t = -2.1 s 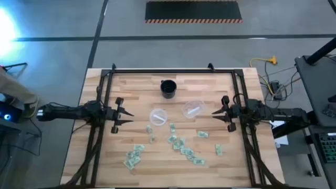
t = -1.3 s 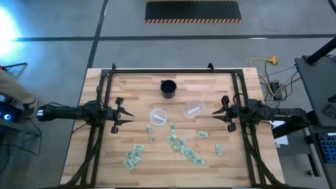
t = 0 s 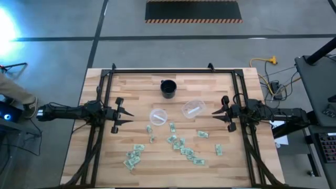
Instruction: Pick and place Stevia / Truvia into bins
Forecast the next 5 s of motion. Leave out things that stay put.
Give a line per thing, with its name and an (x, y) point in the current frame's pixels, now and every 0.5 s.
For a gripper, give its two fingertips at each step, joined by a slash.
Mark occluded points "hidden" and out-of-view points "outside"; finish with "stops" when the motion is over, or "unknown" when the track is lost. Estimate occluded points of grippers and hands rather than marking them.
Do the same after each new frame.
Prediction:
robot's left gripper: (135, 117)/(134, 121) (134, 114)/(133, 118) (124, 108)/(123, 112) (130, 110)/(129, 115) (146, 110)/(145, 115) (153, 130)/(152, 135) (149, 135)/(149, 139) stops
robot's right gripper: (212, 117)/(212, 114) (213, 115)/(213, 113) (223, 115)/(222, 112) (221, 121)/(220, 118) (216, 127)/(214, 125) (206, 127)/(205, 125) (203, 123)/(202, 120) stops

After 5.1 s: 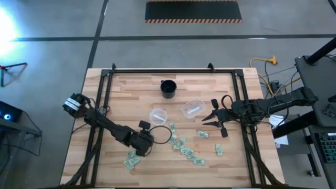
robot's left gripper: (152, 136)/(151, 140) (152, 138)/(152, 138) (156, 138)/(156, 138) (158, 118)/(158, 118) (160, 113)/(160, 113) (159, 112)/(159, 115) (157, 118)/(157, 122) stops
robot's right gripper: (202, 124)/(202, 122) (202, 124)/(202, 122) (202, 124)/(202, 122) (202, 124)/(202, 122) (202, 124)/(202, 122) (202, 125)/(202, 123) (203, 136)/(202, 134) (206, 137)/(206, 132) (204, 138)/(205, 133) (204, 136)/(205, 133) (204, 135)/(205, 133)

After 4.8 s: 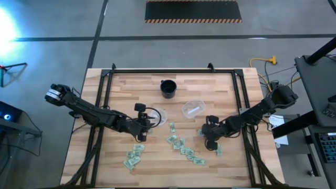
green sweetener packet: (202, 133) (203, 132) (201, 122) (197, 109) (195, 106) (193, 109) stops
robot's left gripper: (154, 118)/(155, 122) (154, 118)/(155, 122) (154, 118)/(155, 122) (154, 117)/(155, 122) (155, 117)/(155, 122) (150, 123)/(150, 127) (147, 127)/(146, 131) (148, 126)/(147, 130) (149, 127)/(148, 130) (150, 131)/(149, 134) (151, 130)/(149, 133)
robot's right gripper: (204, 135)/(205, 133) (204, 134)/(204, 133) (201, 124)/(201, 123) (198, 107)/(199, 106) (195, 107)/(195, 104) (194, 108)/(195, 103) (195, 117)/(195, 112) (196, 122)/(195, 117) stops

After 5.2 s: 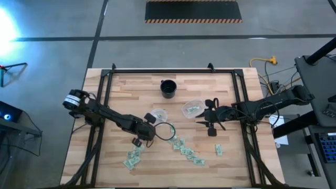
robot's left gripper: (151, 130)/(149, 133) (151, 132)/(149, 135) (150, 133)/(150, 133) (153, 129)/(153, 129) (156, 111)/(156, 111) (158, 111)/(158, 114) stops
robot's right gripper: (196, 122)/(196, 118) (196, 122)/(196, 118) (196, 121)/(196, 118) (196, 121)/(196, 118) (196, 121)/(196, 118) (196, 123)/(196, 120) (211, 142)/(211, 140) (218, 151)/(218, 148) (220, 155)/(220, 152) stops

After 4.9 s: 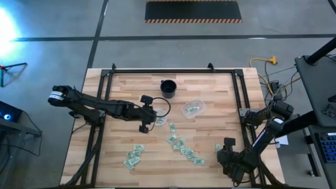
robot's right gripper: (220, 157)/(221, 151) (220, 156)/(220, 151) (220, 154)/(220, 150) (220, 153)/(220, 151) (220, 152)/(220, 152) (218, 147)/(218, 147) (217, 145)/(217, 145) (217, 147)/(217, 141) (216, 147)/(216, 138) (216, 149)/(216, 139) (216, 148)/(216, 142)

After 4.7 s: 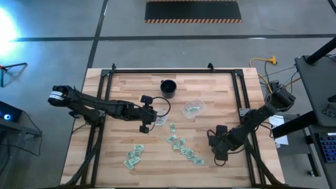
robot's left gripper: (157, 112)/(156, 116) (157, 112)/(156, 116) (157, 112)/(156, 116) (157, 112)/(156, 116) (157, 111)/(157, 115) (159, 111)/(159, 115) (160, 111)/(160, 115) (160, 111)/(159, 115) (155, 115)/(155, 119) (142, 130)/(141, 134) (140, 144)/(139, 148)
robot's right gripper: (216, 149)/(216, 140) (217, 147)/(217, 143) (217, 145)/(217, 144) (216, 143)/(216, 143) (204, 124)/(204, 124) (197, 106)/(197, 106) (193, 104)/(193, 104) (192, 106)/(193, 106) (191, 112)/(191, 107) (191, 121)/(191, 116) (191, 132)/(191, 127)

